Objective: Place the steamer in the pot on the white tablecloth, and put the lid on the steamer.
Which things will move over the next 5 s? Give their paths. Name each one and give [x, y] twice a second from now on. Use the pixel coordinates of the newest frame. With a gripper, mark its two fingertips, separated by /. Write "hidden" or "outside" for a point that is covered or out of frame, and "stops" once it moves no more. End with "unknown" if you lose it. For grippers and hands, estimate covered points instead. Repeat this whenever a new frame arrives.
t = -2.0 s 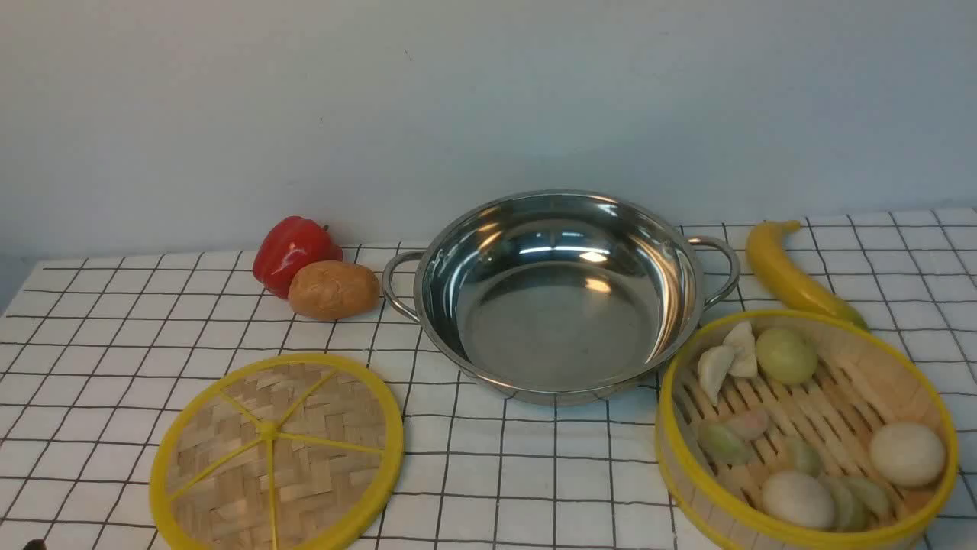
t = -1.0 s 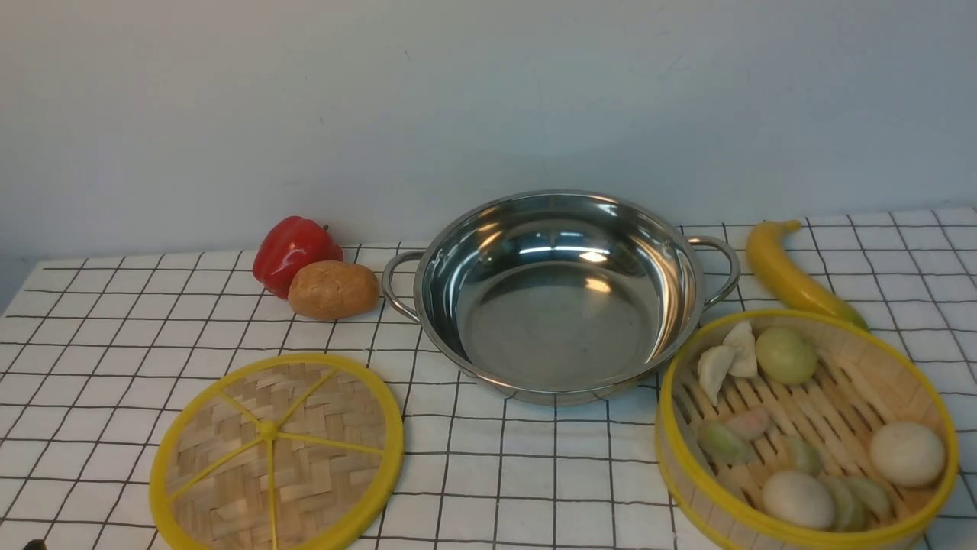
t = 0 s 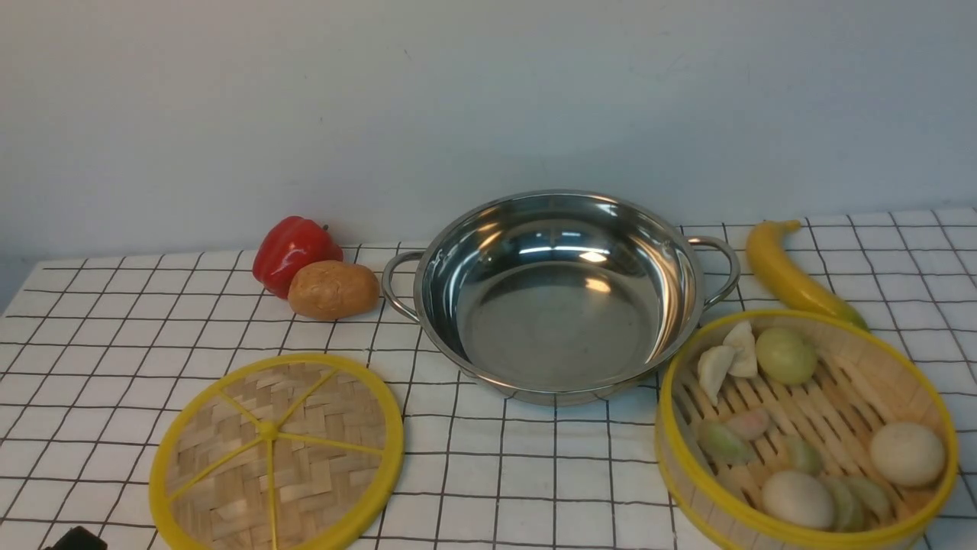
bamboo steamer basket with food: [806, 437] [806, 437] [806, 437] [806, 437] [806, 437] [809, 438] [824, 445] [797, 414] [619, 262] [545, 249] [554, 281]
robot's left gripper: outside/[89, 546] [16, 530]/[39, 511] outside [36, 443]/[81, 436] [197, 473]/[230, 472] [217, 464]/[248, 463] stops
robot's right gripper: outside outside outside outside [954, 376]/outside [912, 399]/[942, 398] [929, 436]/[936, 435] [972, 380]/outside [703, 212]/[710, 212] [643, 218]/[648, 218] [648, 262]/[653, 261]

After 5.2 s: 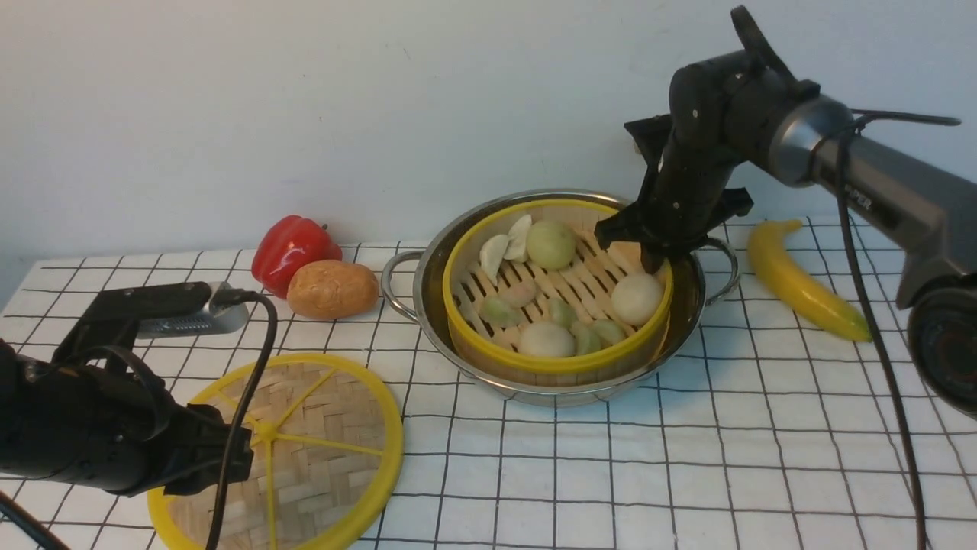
yellow-rimmed woven lid: [276, 455] [276, 455] [276, 455] [276, 455] [267, 455] [341, 408] [437, 349] [533, 290] [557, 279] stops
robot's left gripper: [221, 463]/[252, 462] [222, 430]/[253, 427] [258, 391]/[287, 390] [248, 414]/[278, 413] [267, 432]/[282, 432] [272, 241]/[289, 244] [519, 229]/[533, 236] [547, 236]/[561, 242] [561, 243]/[574, 249] stops
robot's right gripper: [644, 269]/[652, 267] [622, 235]/[660, 231] outside outside outside outside outside stops

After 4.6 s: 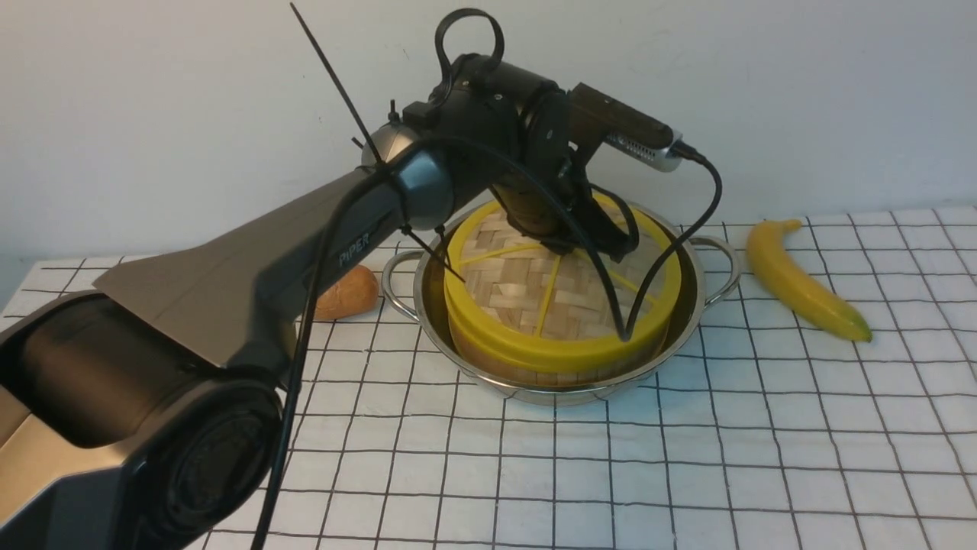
robot's left gripper: [569, 239]/[581, 246] [565, 238]/[578, 245] [563, 238]/[577, 244] [558, 237]/[571, 243] [558, 239]/[572, 245] [509, 217]/[557, 244] [413, 104]/[428, 114] outside [158, 98]/[159, 99] [9, 506]/[10, 507] [65, 521]/[66, 522]

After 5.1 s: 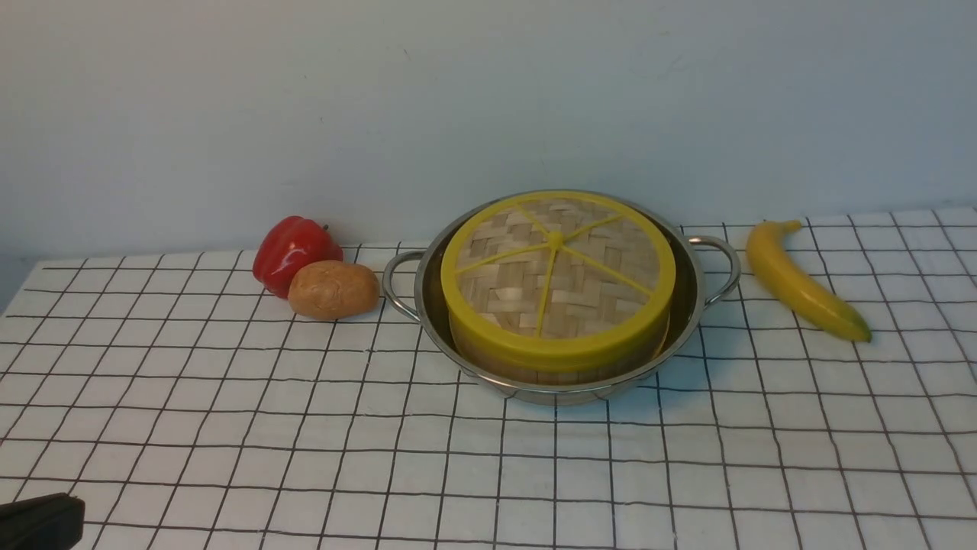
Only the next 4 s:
robot's left gripper: [64, 521]/[67, 522] [50, 443]/[54, 444] outside outside outside outside stops

